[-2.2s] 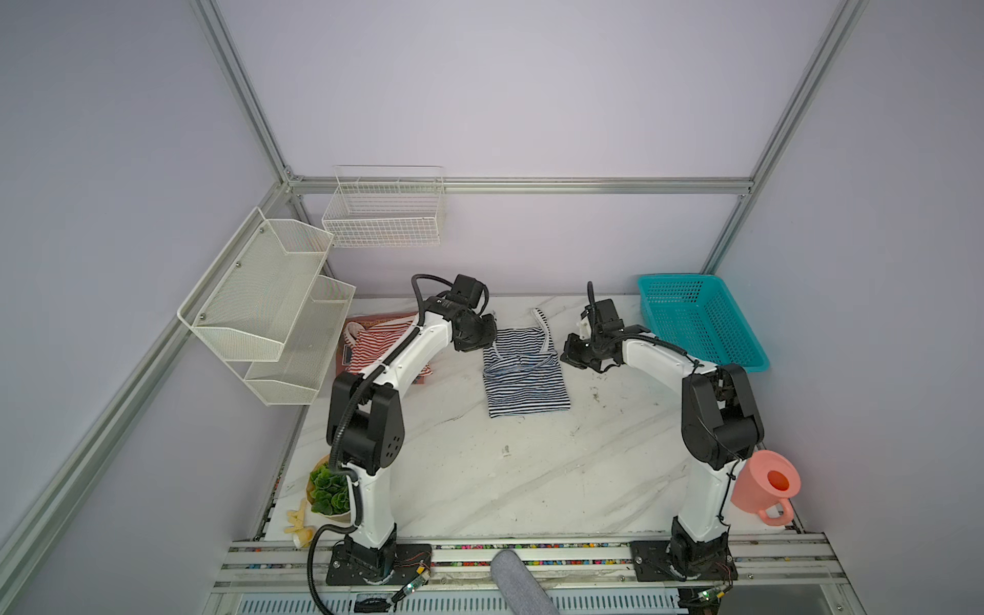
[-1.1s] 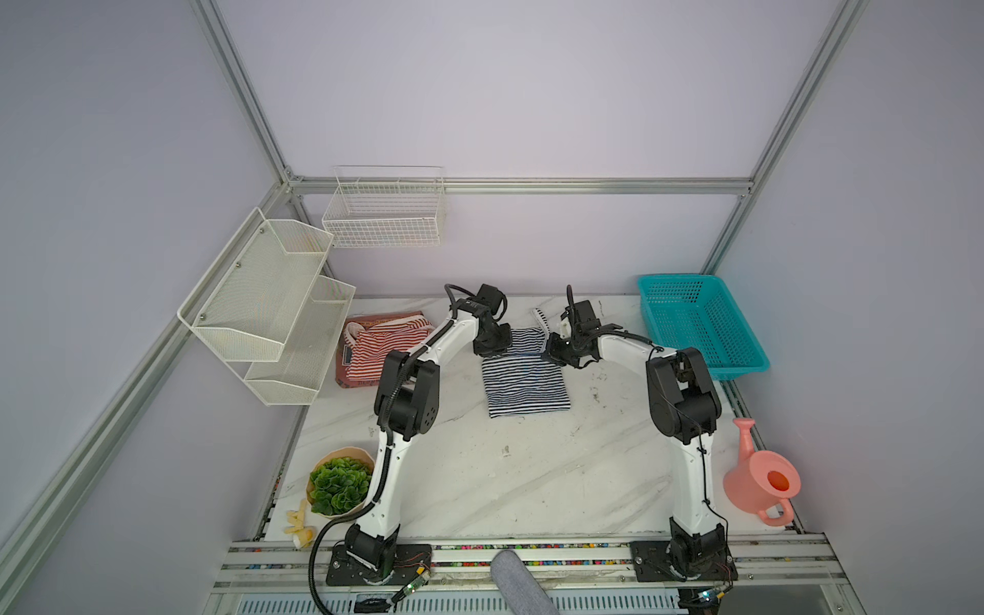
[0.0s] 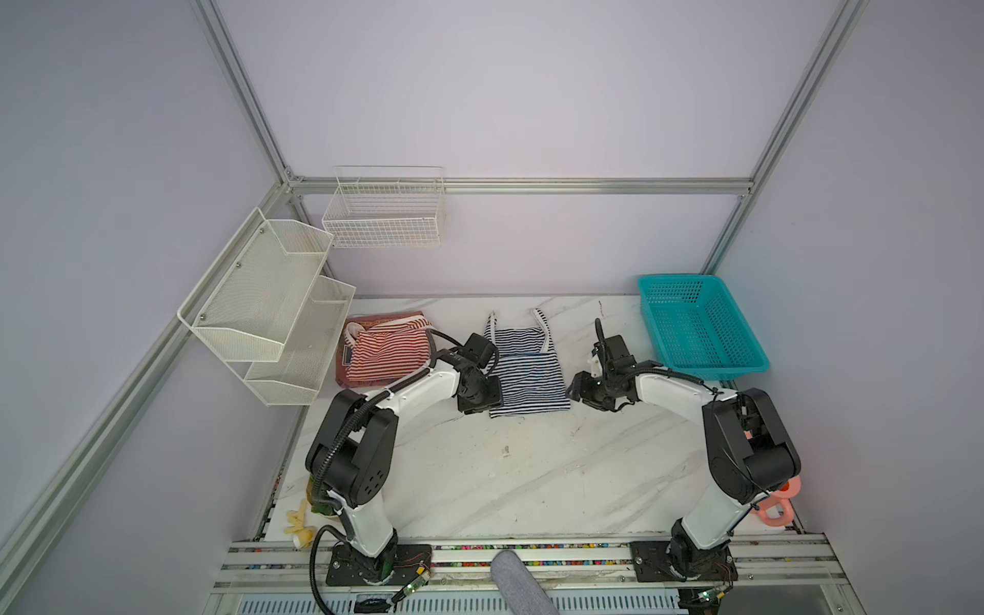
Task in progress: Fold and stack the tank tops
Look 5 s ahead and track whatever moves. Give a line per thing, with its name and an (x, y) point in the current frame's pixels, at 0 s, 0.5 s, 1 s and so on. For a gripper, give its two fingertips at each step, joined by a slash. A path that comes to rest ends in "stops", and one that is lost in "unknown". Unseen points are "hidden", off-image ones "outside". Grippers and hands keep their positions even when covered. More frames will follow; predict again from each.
navy and white striped tank top: (524, 369) (524, 369) (524, 371) (524, 384) (523, 400) (523, 387) (523, 374) (523, 371) stops
robot's left gripper: (484, 408)/(502, 404) (489, 414)/(505, 409) (492, 418)/(500, 415) (491, 428)/(492, 428) (491, 436)/(491, 436) (495, 379)/(495, 379) (497, 353)/(497, 353) (481, 341)/(495, 335) (469, 356)/(493, 348) (477, 370)/(500, 360) (489, 370)/(509, 359)
robot's right gripper: (565, 394)/(581, 401) (554, 401)/(570, 407) (558, 403)/(568, 407) (561, 424)/(562, 425) (563, 422)/(564, 422) (559, 390)/(560, 390) (562, 359)/(562, 359) (551, 331)/(564, 341) (557, 358)/(576, 367) (554, 370)/(569, 378) (537, 367)/(550, 375)

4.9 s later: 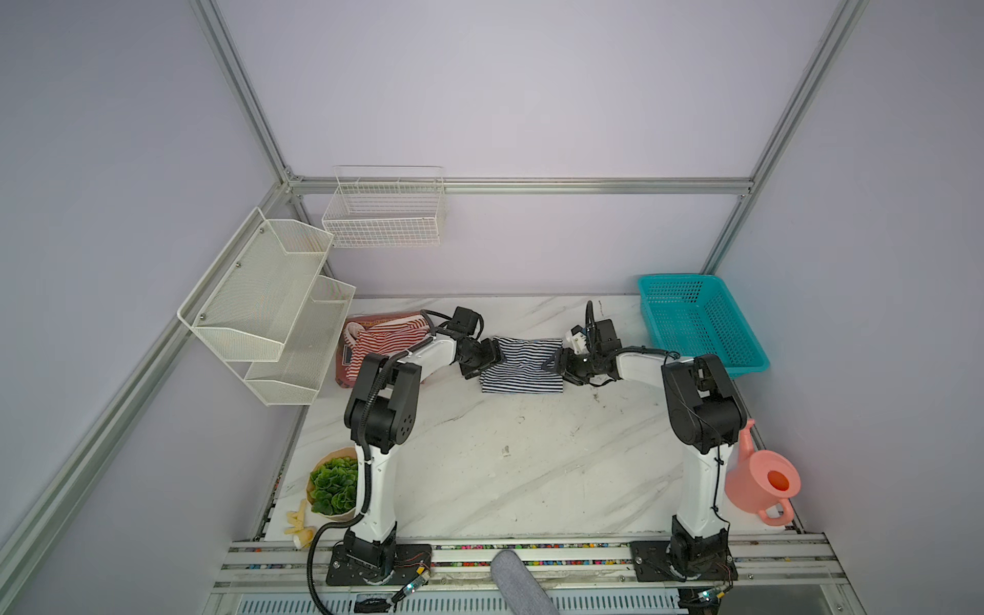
navy and white striped tank top: (523, 366) (521, 362) (516, 359) (489, 353) (441, 342) (418, 332) (405, 339) (396, 347) stops
robot's left gripper: (485, 371)/(507, 360) (504, 368)/(515, 361) (502, 364)/(502, 364) (473, 340)/(474, 340) (437, 321)/(438, 321) (413, 309)/(414, 309) (393, 321)/(394, 321) (372, 334)/(381, 334) (350, 334)/(378, 332) (377, 328)/(409, 322) (371, 354)/(406, 348)

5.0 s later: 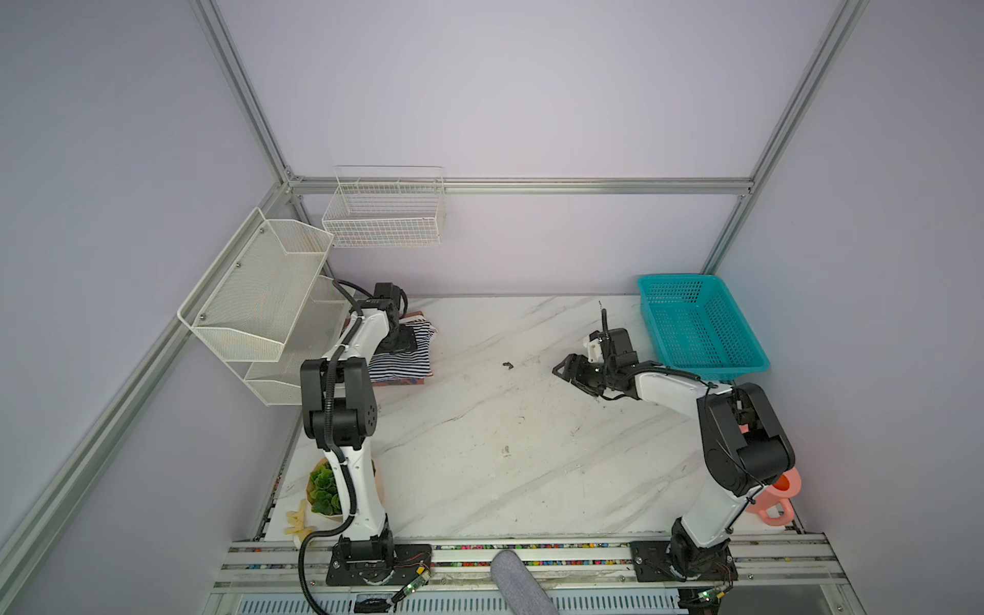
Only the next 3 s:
robot's left gripper: (371, 354)/(406, 348) (376, 313)/(415, 304) (386, 358)/(424, 356) (383, 375)/(420, 374) (379, 375)/(416, 373) stops
robot's right gripper: (553, 371)/(570, 381) (576, 339)/(602, 351) (627, 355)/(665, 360) (626, 358)/(662, 362) (622, 356)/(657, 358) stops

